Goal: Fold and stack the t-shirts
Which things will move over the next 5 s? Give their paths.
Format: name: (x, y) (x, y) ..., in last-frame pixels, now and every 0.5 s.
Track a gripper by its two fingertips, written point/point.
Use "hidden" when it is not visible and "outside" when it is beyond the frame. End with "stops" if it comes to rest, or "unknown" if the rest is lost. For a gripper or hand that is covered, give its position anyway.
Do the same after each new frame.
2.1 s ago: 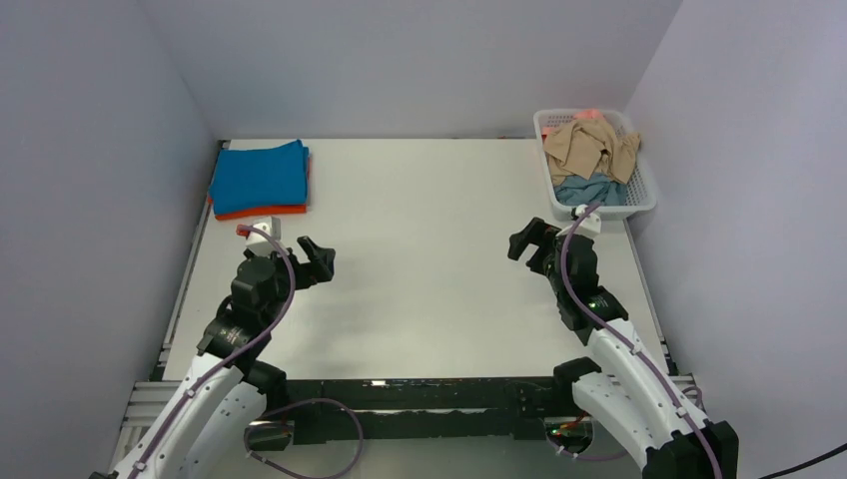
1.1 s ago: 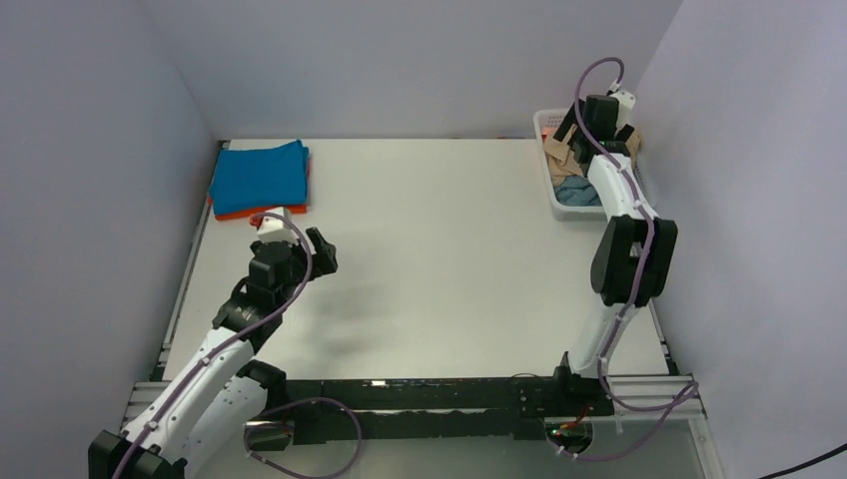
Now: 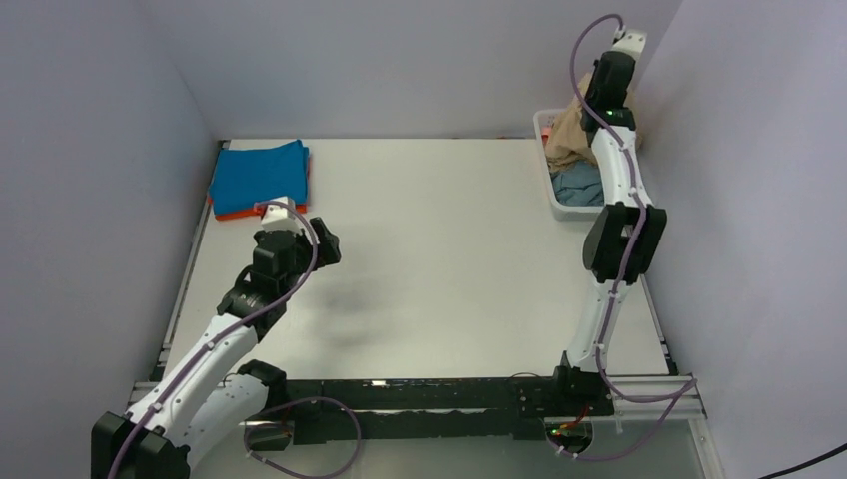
tan t-shirt: (586, 130) (536, 115) (442, 160) (408, 212) (417, 238) (421, 249) (419, 241) (416, 215) (417, 176) (418, 124) (419, 163)
robot's left gripper: (300, 245)/(336, 237) (295, 245)/(331, 235) (282, 260)/(317, 247) (286, 271)/(321, 255) (316, 259)/(345, 242) (340, 236)/(359, 227) (345, 221)/(345, 221) (295, 144)/(295, 144) (242, 66)/(243, 66) (252, 38)/(253, 38) (282, 215)/(282, 215)
robot's right gripper: (607, 85)/(610, 86) (586, 11)/(590, 11) (430, 53)/(433, 51) (484, 211)/(487, 211) (487, 246)/(490, 246) (486, 251)/(489, 251) (488, 243)/(491, 243) (510, 160)/(513, 159) (529, 95)/(532, 94) (499, 52)/(502, 51) (496, 198)/(499, 196)

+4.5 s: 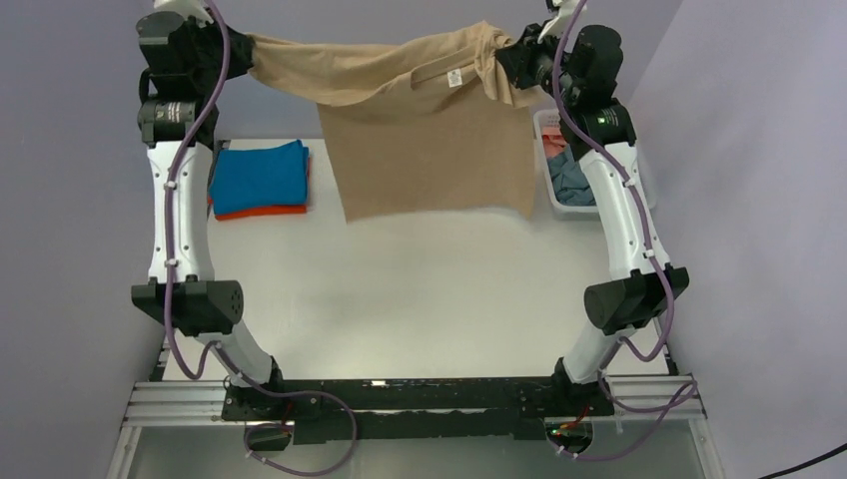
tan t-shirt: (418, 122) (419, 164) (420, 206) (420, 243) (415, 244) (404, 265) (402, 267) (402, 267) (408, 276) (409, 291) (409, 291)
robot's left gripper: (250, 39)/(250, 39) (285, 228)/(285, 228) (286, 258)/(318, 238) (368, 218)/(397, 210) (365, 252)/(394, 243) (426, 320)/(454, 322) (392, 263)/(423, 261) (341, 239)/(370, 226) (330, 249)/(357, 234) (323, 256)/(352, 239) (329, 234)/(357, 219)
robot's right gripper: (499, 52)/(502, 51) (496, 206)/(499, 205) (498, 246)/(535, 247) (458, 262)/(490, 265) (460, 243)/(490, 255) (432, 182)/(459, 188) (452, 195)/(483, 199) (449, 223)/(478, 230) (492, 254)/(521, 271) (501, 229)/(532, 245) (470, 206)/(501, 216)

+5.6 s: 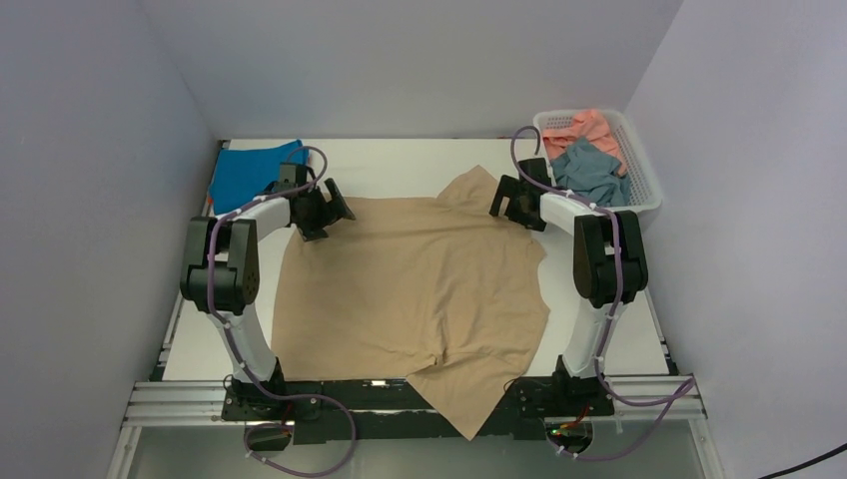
tan t-shirt: (412, 292) (410, 292) (419, 264) (426, 243) stops
robot's left gripper: (327, 235)/(353, 218) (325, 238)/(353, 222) (341, 205)/(368, 190) (343, 189)/(370, 176) (307, 253)/(340, 237) (284, 339)/(310, 317) (303, 312)/(303, 312) (297, 307)/(297, 307) (295, 309)/(295, 309) (291, 314)/(291, 314) (289, 322)/(289, 322)
robot's right gripper: (494, 214)/(526, 225) (475, 218)/(508, 222) (478, 185)/(509, 191) (478, 170)/(509, 172) (477, 203)/(514, 204) (496, 233)/(533, 239) (499, 234)/(536, 241) (469, 285)/(506, 283) (478, 356)/(502, 353) (506, 356)/(507, 356) (516, 359)/(517, 359)

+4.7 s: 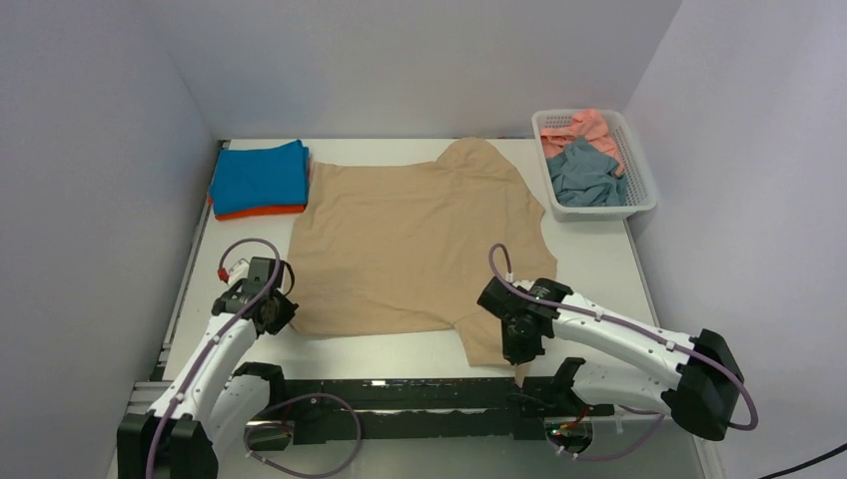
tan t-shirt: (425, 247) (424, 238) (422, 229) (421, 224) (421, 222) (421, 222) (421, 222) (421, 222) (424, 238) (426, 267) (422, 276)
robot's left gripper: (287, 318)/(287, 318) (293, 310)/(293, 310) (295, 268)/(295, 268) (294, 253)/(294, 253) (280, 254)/(305, 228) (305, 246)/(334, 225) (304, 256)/(334, 237) (316, 243)/(345, 225) (324, 260)/(352, 243) (319, 302)/(347, 282) (300, 270)/(332, 250)
robot's right gripper: (515, 361)/(516, 361) (511, 331)/(512, 331) (507, 267)/(508, 267) (501, 231)/(502, 231) (479, 204)/(507, 205) (467, 234)/(500, 237) (439, 212)/(468, 218) (449, 218)/(481, 224) (462, 249)/(494, 256) (469, 285)/(502, 294) (482, 237)/(517, 247)

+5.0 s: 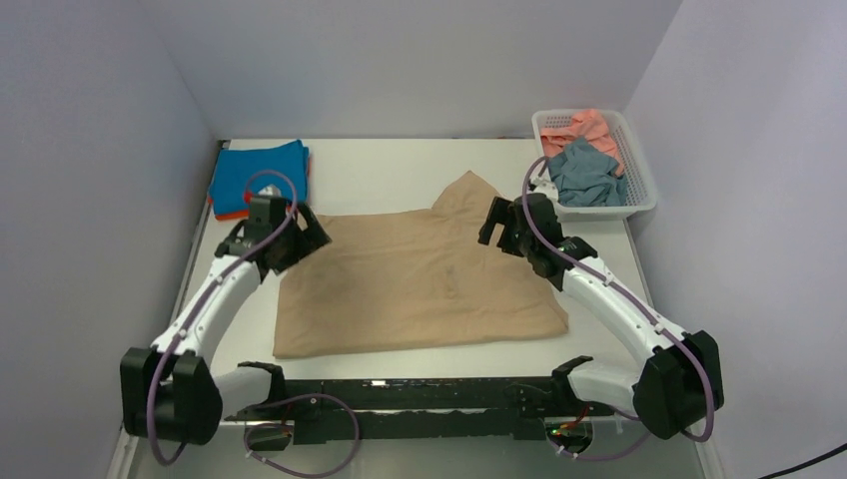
tan t-shirt: (422, 277) (422, 277) (422, 277) (422, 277) (422, 277) (422, 277) (422, 277) (422, 278) (423, 285) (423, 295) (424, 298)
robot's left gripper: (297, 261)/(329, 240) (288, 213)/(316, 201) (299, 222)/(313, 216) (309, 220)/(309, 220) (310, 214)/(310, 214) (310, 214)/(310, 214) (310, 215)/(310, 215) (307, 217)/(307, 217) (309, 241)/(309, 241) (305, 267)/(305, 267) (304, 271)/(304, 271)
robot's right gripper: (482, 231)/(518, 241) (482, 223)/(518, 231) (486, 222)/(522, 231) (482, 212)/(517, 221) (457, 172)/(489, 175) (453, 176)/(476, 175) (474, 185)/(474, 185) (479, 185)/(479, 185) (490, 212)/(491, 212) (504, 231)/(504, 231) (511, 242)/(512, 242)

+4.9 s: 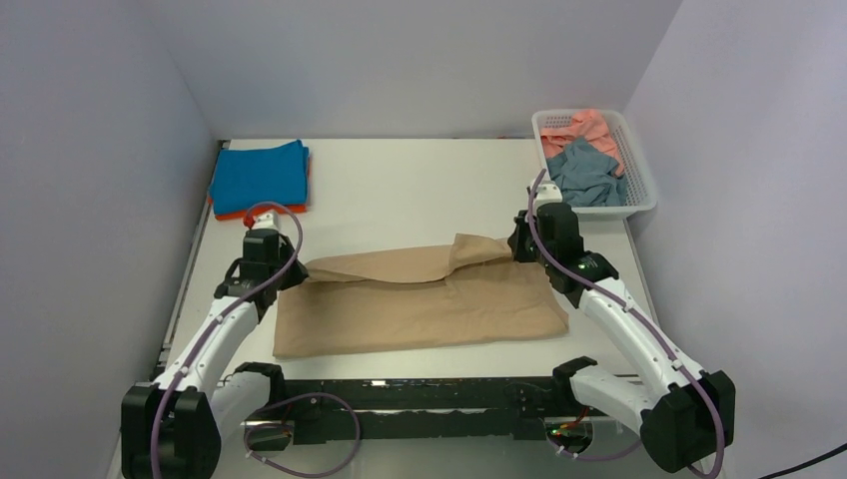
robot's left gripper: (304, 269)/(304, 269) (292, 308)/(316, 293) (292, 283)/(321, 262) (323, 292)/(353, 276) (290, 322)/(324, 302) (288, 322)/(322, 301) (324, 289)/(354, 273) (329, 300)/(359, 284) stops
robot's right gripper: (511, 240)/(512, 240) (514, 282)/(524, 284) (498, 269)/(532, 280) (476, 272)/(508, 284) (491, 281)/(525, 294) (497, 276)/(531, 288) (442, 263)/(472, 265) (424, 314)/(452, 305) (452, 282)/(484, 282) (445, 282)/(475, 282) (423, 326)/(448, 317)

